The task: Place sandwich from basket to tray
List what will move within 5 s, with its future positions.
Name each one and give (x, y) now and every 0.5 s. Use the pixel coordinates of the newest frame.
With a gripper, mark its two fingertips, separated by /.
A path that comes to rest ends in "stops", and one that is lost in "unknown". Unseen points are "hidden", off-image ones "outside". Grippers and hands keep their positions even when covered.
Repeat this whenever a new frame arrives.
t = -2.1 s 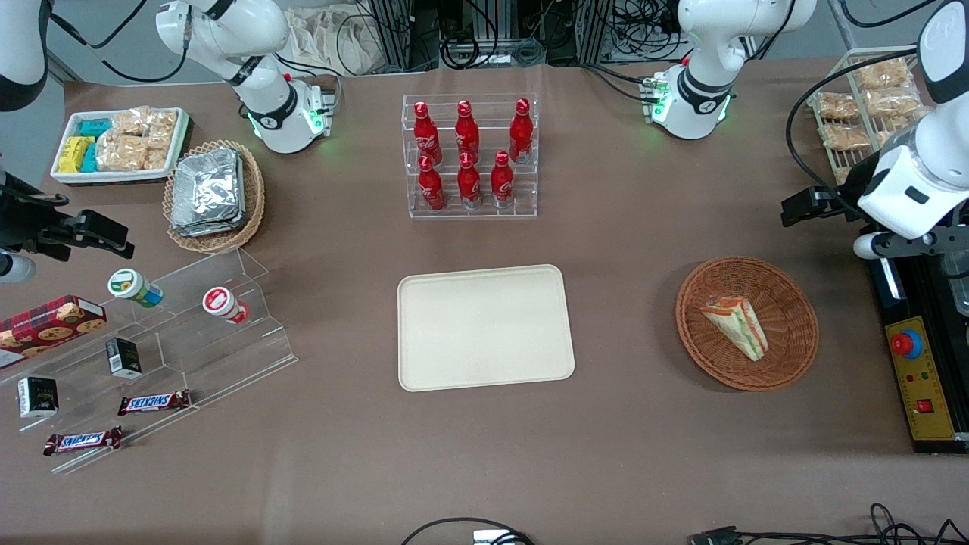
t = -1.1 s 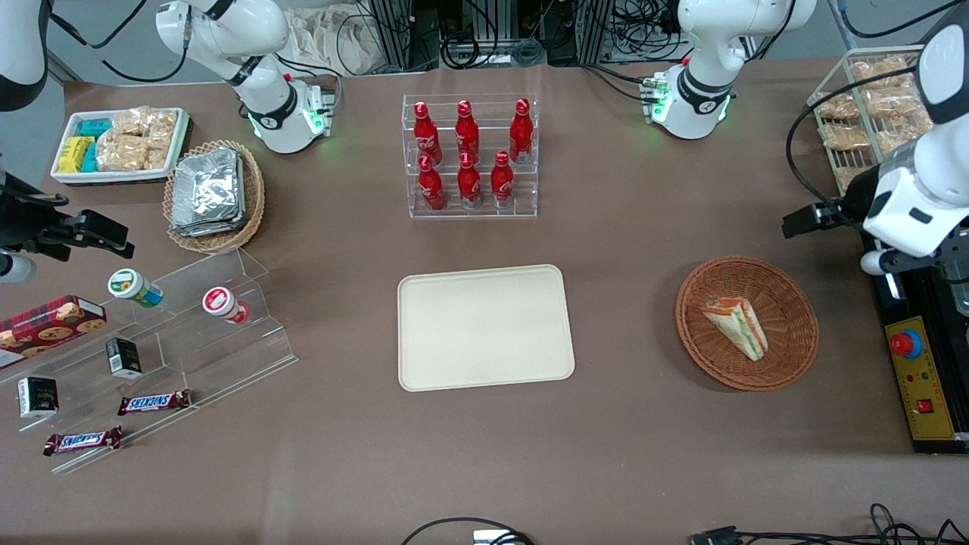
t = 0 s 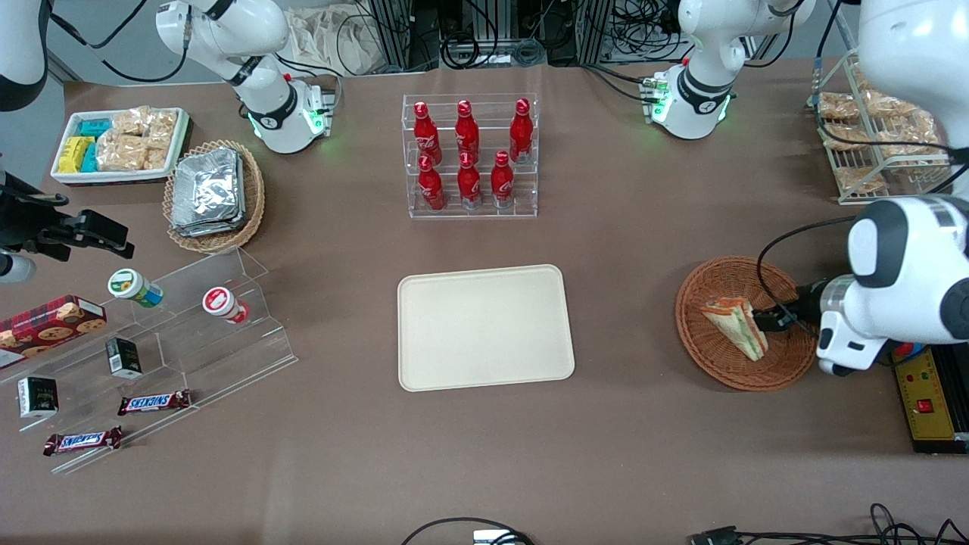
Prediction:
wrapped triangular sandwich: (736, 325) (736, 325) (736, 325) (736, 325) (738, 317) (709, 304) (658, 291) (608, 281) hidden hidden hidden
gripper: (757, 314)/(796, 292) (739, 333)/(775, 310) (724, 337)/(758, 315) (716, 332)/(748, 311) (723, 324)/(740, 313) (710, 303)/(734, 291) (651, 286)/(667, 282) (603, 273)/(620, 272) (559, 282)/(575, 282) (542, 295)/(559, 297) (545, 307)/(562, 308)

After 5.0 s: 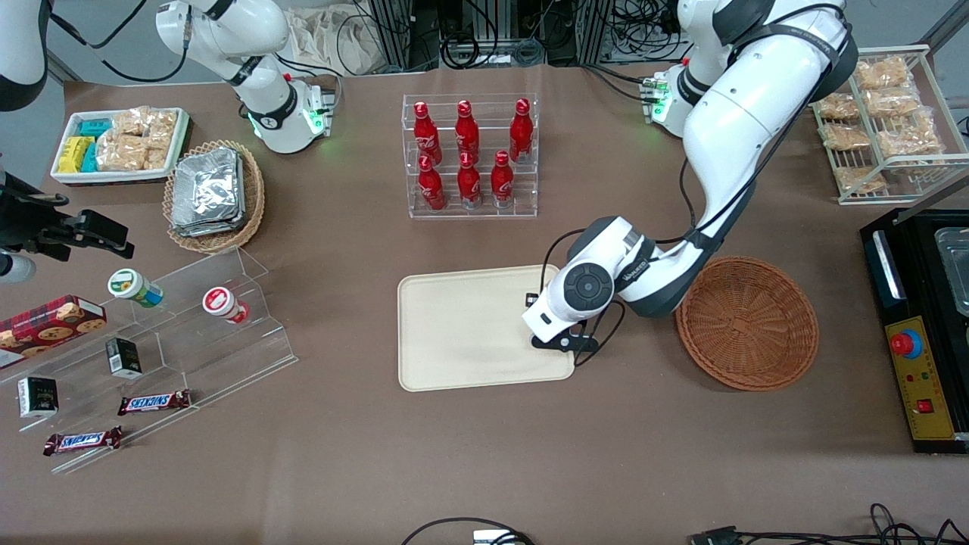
gripper: (545, 306)/(563, 307) (537, 309)/(568, 310) (556, 326)/(600, 323) (665, 291)/(720, 287) (799, 232)/(865, 230) (798, 219)/(864, 217) (795, 218)/(861, 216) (795, 214)/(858, 210) (793, 221)/(854, 216) stops

